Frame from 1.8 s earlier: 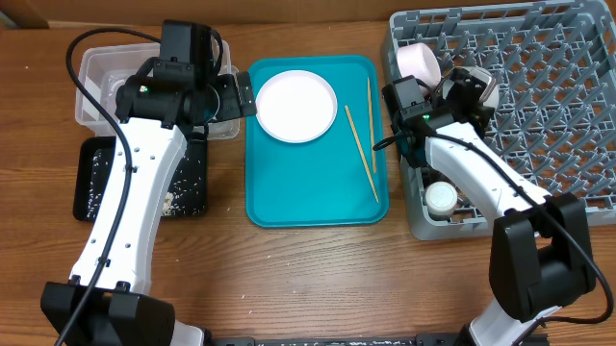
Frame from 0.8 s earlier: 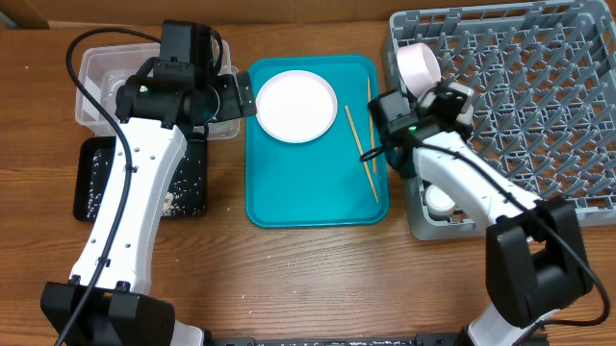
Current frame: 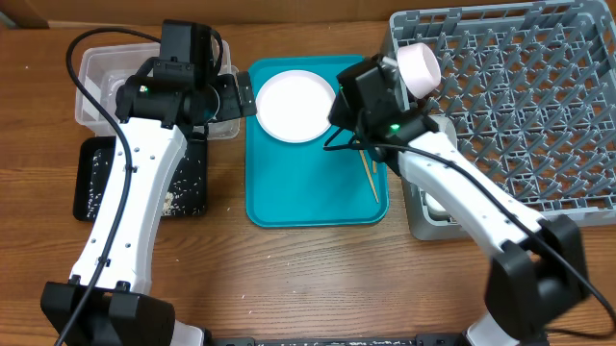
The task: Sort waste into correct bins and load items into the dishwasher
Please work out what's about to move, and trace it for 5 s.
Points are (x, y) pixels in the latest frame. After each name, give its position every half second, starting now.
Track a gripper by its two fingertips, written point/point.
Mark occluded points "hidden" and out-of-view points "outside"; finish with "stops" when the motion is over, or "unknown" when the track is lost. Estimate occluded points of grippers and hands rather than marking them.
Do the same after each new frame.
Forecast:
pale pink plate: (295, 106) (295, 106) (287, 117) (334, 59) (429, 37) (508, 33) (490, 53) (478, 64) stops
wooden chopstick: (362, 154) (362, 154) (362, 154) (362, 154) (362, 154) (362, 154) (362, 154) (362, 154) (362, 154) (375, 148) (446, 116)
robot's right gripper: (338, 102)/(359, 109) (313, 124)/(329, 132) (321, 137)/(321, 137) (366, 93)/(366, 93) (553, 25)/(553, 25) (523, 54)/(523, 54) (484, 59)/(536, 55) (339, 90)/(379, 75) (339, 153)/(363, 145) (354, 159)/(357, 159) (359, 131)/(360, 131)

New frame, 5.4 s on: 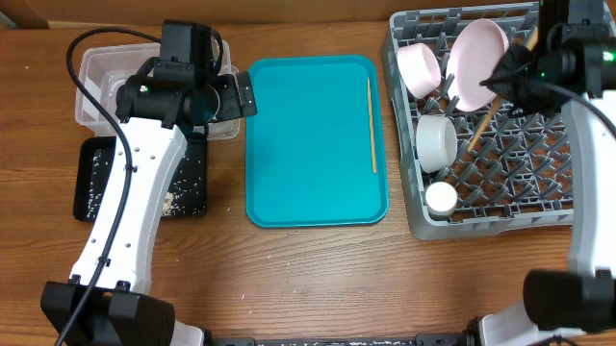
wooden chopstick: (503, 90) (493, 131) (490, 154) stops
robot's right gripper: (505, 89)/(505, 89) (498, 139)/(503, 144) (445, 77)/(468, 86) (359, 135)/(381, 131) (365, 149)/(382, 145) (365, 132)/(382, 128) (364, 148)/(381, 144) (365, 140)/(384, 135) (356, 149)/(380, 143) (358, 156)/(380, 150) (355, 137)/(379, 131)

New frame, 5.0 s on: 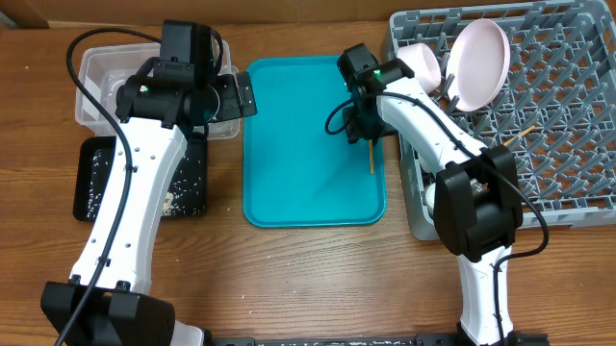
wooden chopstick: (370, 126) (370, 126) (364, 126) (357, 128) hidden (520, 123) (510, 136) (500, 148) stops
robot's right gripper: (355, 137)/(379, 131) (342, 154)/(364, 147) (349, 151)/(371, 144) (355, 154)/(356, 154) (371, 102)/(371, 102) (523, 109)/(523, 109) (489, 138)/(504, 154) (488, 81)/(542, 111) (509, 110)/(571, 134) (504, 123)/(556, 140) (468, 183)/(513, 190)

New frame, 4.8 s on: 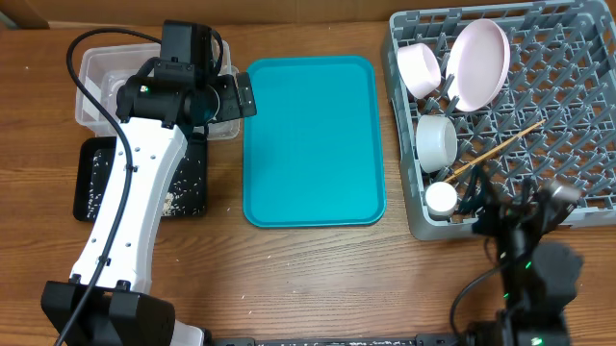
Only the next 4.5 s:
robot's left gripper: (197, 108)/(247, 97) (197, 108)/(247, 97) (197, 108)/(247, 97) (194, 108)/(245, 97) (183, 100)/(235, 96) (169, 201)/(218, 195) (168, 206)/(217, 202) stops
robot's right gripper: (479, 170)/(525, 180) (465, 190)/(508, 196) stops

